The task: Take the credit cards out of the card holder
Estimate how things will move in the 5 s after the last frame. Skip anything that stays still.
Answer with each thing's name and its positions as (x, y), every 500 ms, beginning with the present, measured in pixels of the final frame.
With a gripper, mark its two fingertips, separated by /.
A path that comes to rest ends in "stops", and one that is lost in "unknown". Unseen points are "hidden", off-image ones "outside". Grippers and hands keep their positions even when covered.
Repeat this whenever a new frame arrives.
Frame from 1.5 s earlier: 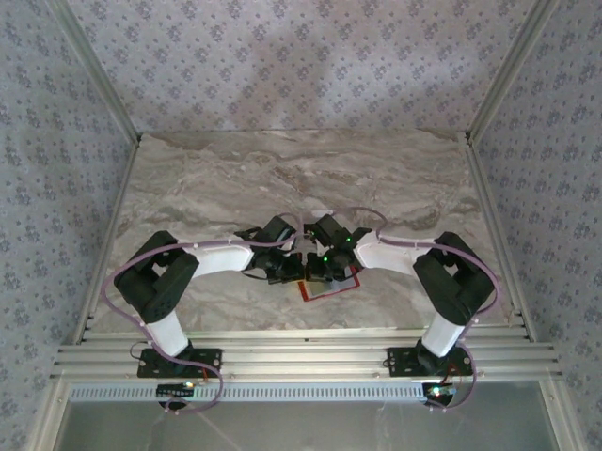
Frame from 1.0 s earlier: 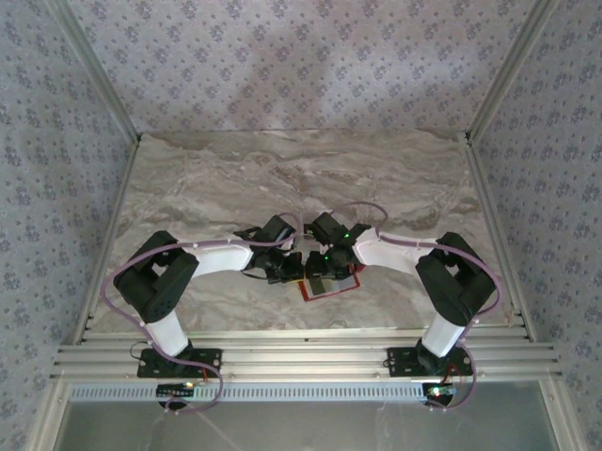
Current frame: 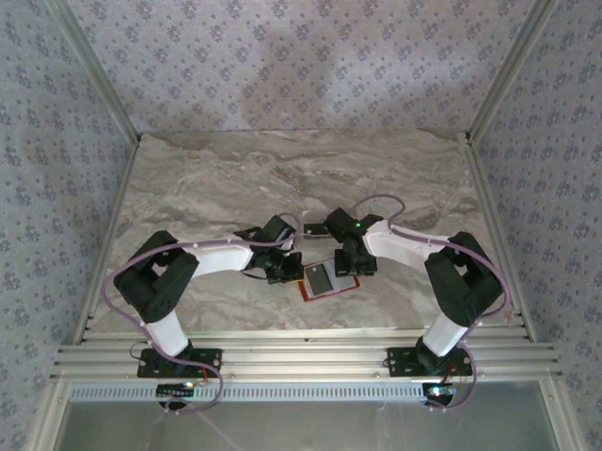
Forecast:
red card holder: (328, 279) (323, 279) (318, 279) (313, 279) stops
black credit card: (318, 279) (313, 279) (307, 278) stops
robot's left gripper: (301, 278)/(301, 278) (295, 276)/(296, 275) (294, 276)/(295, 276) (294, 278)/(294, 278) (294, 278)/(294, 278) (294, 278)/(295, 278) (293, 279)/(294, 278) stops
robot's right gripper: (344, 273)/(360, 273) (339, 279)/(349, 280) (331, 280)/(341, 280) (310, 267)/(319, 268) (303, 271)/(311, 272) (308, 272)/(316, 273) (311, 270)/(317, 271) (306, 271)/(312, 272) stops

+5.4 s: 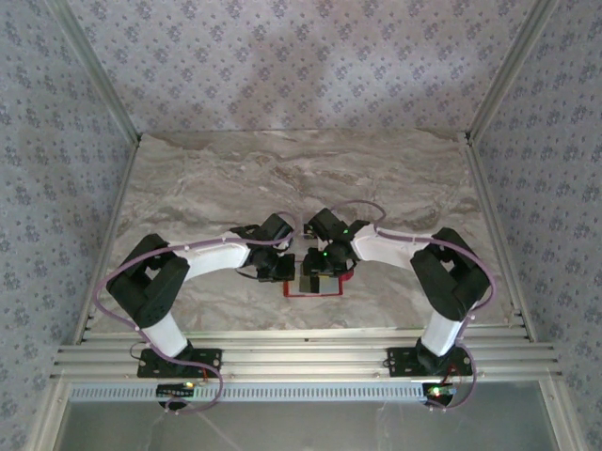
red card holder: (312, 279) (312, 279) (312, 279) (312, 279) (311, 280) (311, 280) (305, 281) (301, 281) stops
black credit card: (309, 278) (308, 279) (309, 278) (312, 278) (316, 278) (321, 277) (323, 254) (322, 232) (320, 227) stops
robot's left gripper: (289, 278)/(291, 278) (290, 276)/(292, 276) (295, 280)/(296, 280) (296, 280)/(297, 280) (296, 279)/(297, 279) (295, 279)/(296, 279) (289, 281)/(291, 281) (283, 281)/(287, 281) (274, 278)/(278, 278) (269, 281)/(273, 280) (266, 283)/(270, 282)
robot's right gripper: (309, 273)/(319, 274) (315, 272)/(324, 273) (313, 275)/(320, 277) (313, 276)/(316, 277) (324, 271)/(325, 272) (323, 273)/(325, 273) (331, 253)/(331, 253) (330, 234)/(330, 234) (330, 224)/(330, 224) (323, 222)/(323, 222) (319, 229)/(319, 229)

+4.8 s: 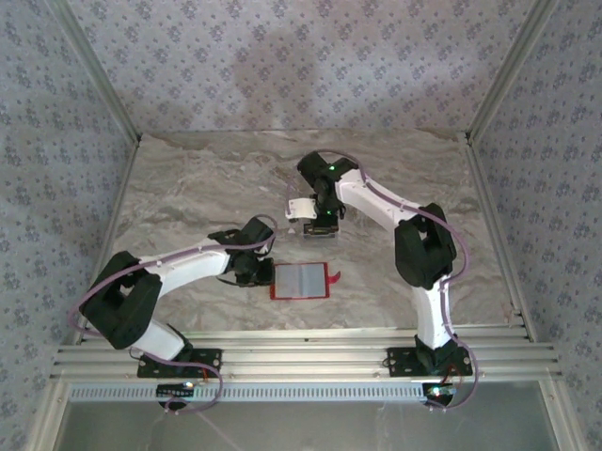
robot's right gripper: (319, 227)/(319, 227) (316, 229)/(316, 229) (313, 229)/(313, 229) (309, 229)/(309, 229) (310, 233)/(310, 233) (313, 233)/(313, 227) (309, 221)/(312, 214) (302, 255)/(304, 254) (283, 282)/(286, 282) (284, 284)/(289, 284) (292, 283)/(306, 281)

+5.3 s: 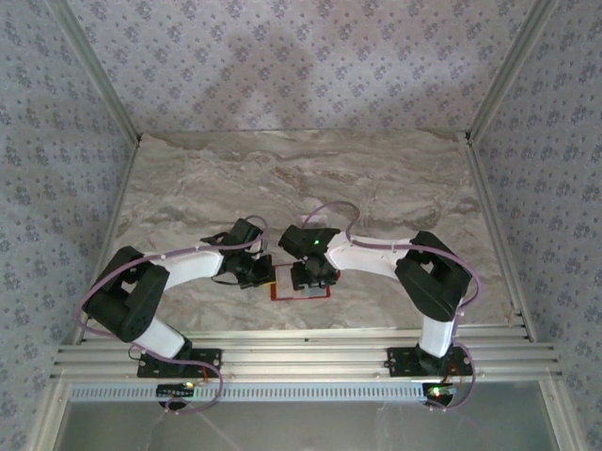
red card holder: (300, 281) (311, 280) (315, 281) (315, 280) (308, 280) stops
pale pink credit card: (289, 281) (299, 283) (302, 283) (303, 283) (296, 281) stops
robot's left gripper: (273, 281)/(274, 281) (273, 281)/(274, 281) (278, 276)/(280, 276) (287, 280)/(288, 280) (286, 281)/(287, 281) (282, 283)/(283, 283) (282, 282)/(283, 282) (281, 282)/(282, 282) (288, 275)/(289, 275) stops
robot's right gripper: (302, 284)/(321, 281) (320, 281)/(338, 278) (319, 273)/(333, 273) (336, 284)/(348, 283) (325, 289)/(336, 290) (314, 275)/(323, 276) (299, 274)/(305, 276) (298, 275)/(306, 276) (298, 269)/(306, 271) (296, 272)/(304, 274) (295, 275)/(304, 276)

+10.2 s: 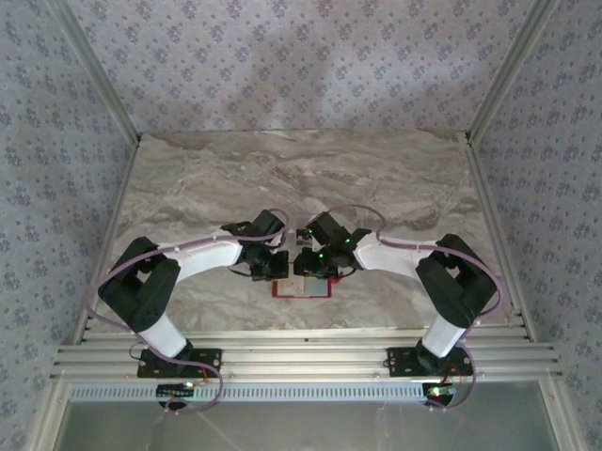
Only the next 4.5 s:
pale pink credit card: (293, 280) (294, 280) (296, 280) (301, 279) (309, 277) (313, 250) (315, 230) (313, 219) stops
robot's left gripper: (284, 277)/(285, 277) (286, 279)/(287, 279) (287, 279)/(288, 279) (288, 278)/(289, 278) (288, 278)/(288, 278) (281, 274)/(284, 273) (269, 272)/(273, 271) (263, 273)/(266, 272) stops
robot's right gripper: (297, 272)/(305, 274) (299, 277)/(307, 279) (301, 276)/(305, 278) (302, 275)/(303, 276) (315, 272)/(315, 273) (319, 253)/(319, 253) (322, 234)/(322, 234) (317, 212)/(317, 212) (315, 217)/(315, 217) (312, 222)/(312, 214)

